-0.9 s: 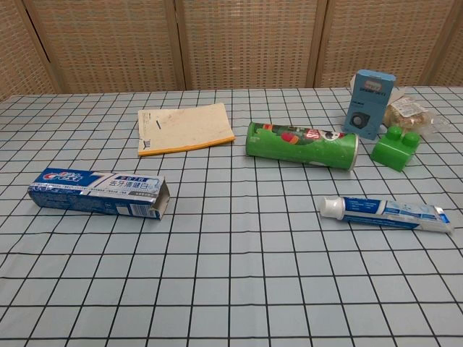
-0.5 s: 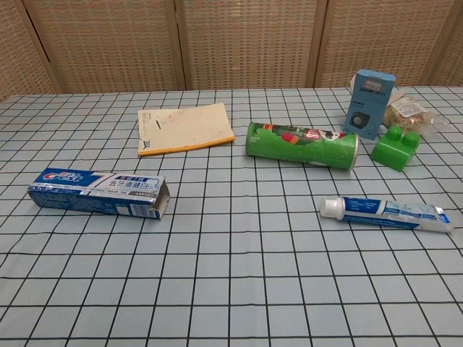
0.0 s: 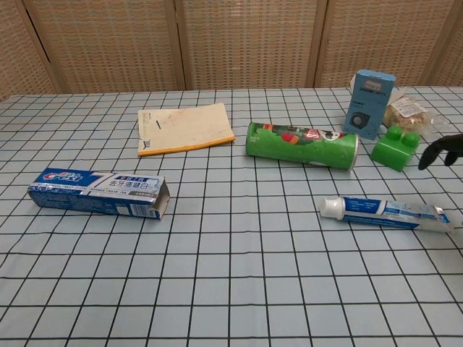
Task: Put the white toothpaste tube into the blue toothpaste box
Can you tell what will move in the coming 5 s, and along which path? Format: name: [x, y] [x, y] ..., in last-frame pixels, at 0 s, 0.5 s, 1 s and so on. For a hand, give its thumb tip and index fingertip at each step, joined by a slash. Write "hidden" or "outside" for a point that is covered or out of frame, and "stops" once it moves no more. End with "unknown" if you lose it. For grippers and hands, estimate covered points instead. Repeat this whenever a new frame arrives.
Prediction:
blue toothpaste box: [99, 193] [99, 193] [99, 193] [99, 193] [99, 193] [99, 193] [99, 193] [94, 194] [109, 158] [145, 108] [179, 98]
white and blue toothpaste tube: [386, 214] [386, 214] [387, 214] [391, 213] [398, 192] [408, 179] [418, 172] [423, 167] [423, 125] [425, 34] hidden
left robot hand: outside outside outside outside outside [37, 198]/[83, 134] [62, 212]/[99, 164] [72, 208]/[92, 174] [90, 174]/[96, 141] [127, 137]/[124, 102] [159, 132]/[155, 95]
right robot hand: [462, 223]/[420, 168] [403, 230]/[377, 186] [399, 229]/[382, 198] [397, 228]/[387, 200] [408, 208]/[400, 179] [422, 195]/[413, 166] [436, 187]/[426, 158] [443, 181]/[433, 153] [450, 135]/[438, 107] outside outside

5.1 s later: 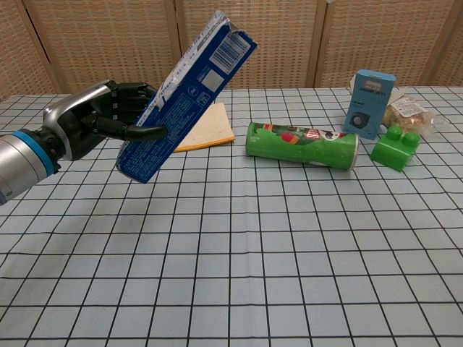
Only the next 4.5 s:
blue toothpaste box: [186, 98] [192, 100] [202, 96] [215, 100] [229, 91] [263, 107] [239, 68] [156, 25] [165, 94] [137, 158]
white and blue toothpaste tube: hidden [365, 0] [336, 0] [313, 14] [289, 40] hidden hidden hidden hidden hidden
left robot hand: [166, 132]/[161, 95] [171, 135]/[166, 96] [177, 134]/[174, 92] [186, 141]/[185, 95] [196, 137]/[194, 90] [224, 125]/[223, 92] [201, 75]/[200, 54] [137, 18]/[143, 12] [132, 104]/[134, 74] [117, 163]/[119, 137]
right robot hand: outside outside outside outside [338, 4]/[347, 0] outside outside outside outside [462, 76]/[457, 38]

